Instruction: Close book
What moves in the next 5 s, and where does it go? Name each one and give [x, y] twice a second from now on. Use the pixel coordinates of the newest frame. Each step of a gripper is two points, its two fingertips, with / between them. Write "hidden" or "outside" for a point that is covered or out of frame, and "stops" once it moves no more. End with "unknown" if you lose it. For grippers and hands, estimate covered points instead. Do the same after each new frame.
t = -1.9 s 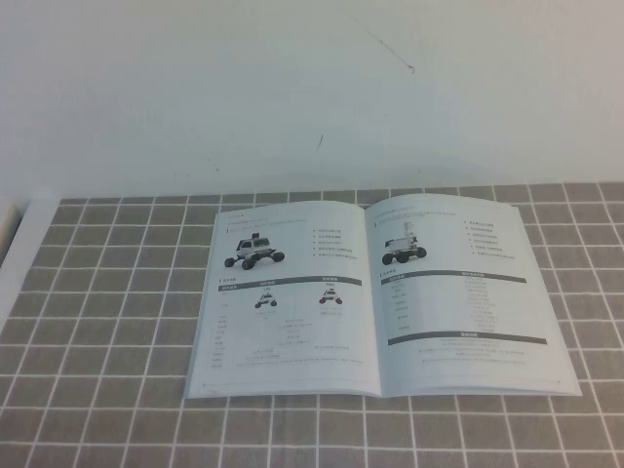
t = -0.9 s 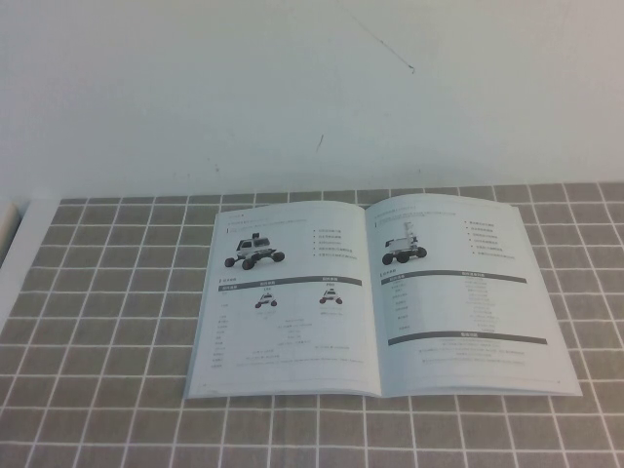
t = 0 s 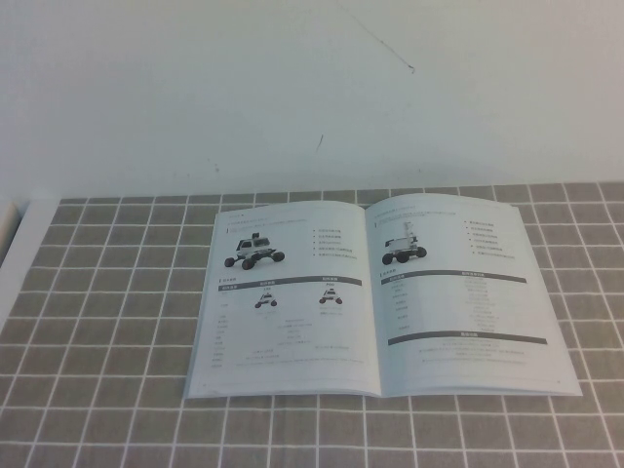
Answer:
left gripper: outside [40, 341]/[22, 283] [172, 255]/[168, 242] [199, 278]/[185, 277] [227, 301]/[203, 313] [231, 300]/[187, 317] [209, 295]/[165, 315] [212, 292]/[169, 310] [225, 308]/[185, 330] [237, 298]/[200, 322] [248, 272]/[210, 298]
right gripper: outside outside [549, 216]/[546, 207] [509, 270]/[505, 260] [469, 323]/[464, 313] [468, 339]/[463, 330] [454, 314]/[449, 304] [434, 321]/[429, 311] stops

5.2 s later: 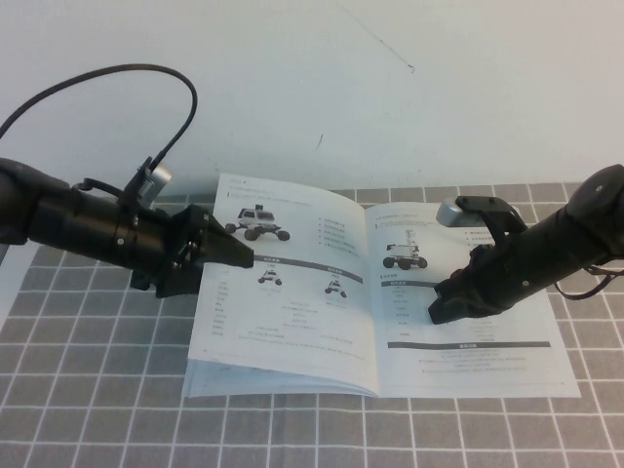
left gripper: [252, 258]/[213, 284] [247, 285]/[205, 304] [239, 307]/[196, 320] [225, 308]/[180, 318] [230, 304]/[186, 315] [236, 302]/[195, 315] [248, 292]/[210, 307] [272, 267]/[232, 286] [238, 269]/[197, 279] [230, 306]/[202, 308] [233, 349]/[220, 343]

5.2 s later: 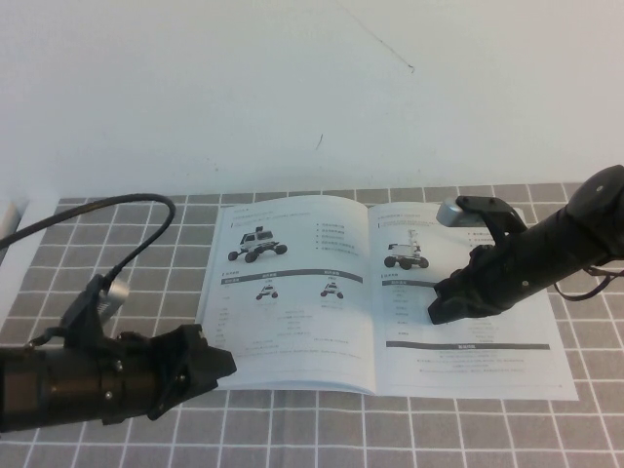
robot brochure book: [376, 299] [376, 299] [376, 299] [378, 296] [381, 290] [393, 275] [425, 277] [456, 286] [462, 294] [464, 306] [464, 306]
left gripper: [234, 367]/[227, 358] [194, 287]/[179, 296] [220, 284]/[186, 303] [237, 285]/[201, 303] [257, 277]/[221, 295] [295, 228]/[264, 252] [350, 163]/[325, 191] [410, 141]/[389, 168] [448, 203]/[431, 218] [451, 277]/[439, 298] [374, 235]/[339, 252]
right gripper: [433, 321]/[428, 311] [433, 321]/[428, 311] [433, 321]/[428, 311] [432, 321]/[427, 311] [431, 321]/[427, 311] [431, 321]/[427, 311] [431, 323]/[426, 312] [474, 267]/[470, 257] [566, 174]/[563, 162] [592, 190]/[588, 176] outside

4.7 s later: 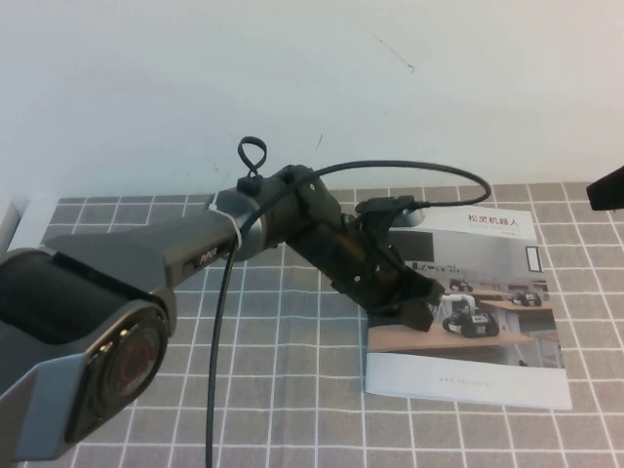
left gripper: [441, 292]/[427, 324] [330, 197]/[281, 205] [197, 151]/[178, 150] [129, 271]/[125, 215] [117, 380]/[115, 292] [109, 395]/[110, 305] outside outside outside outside outside

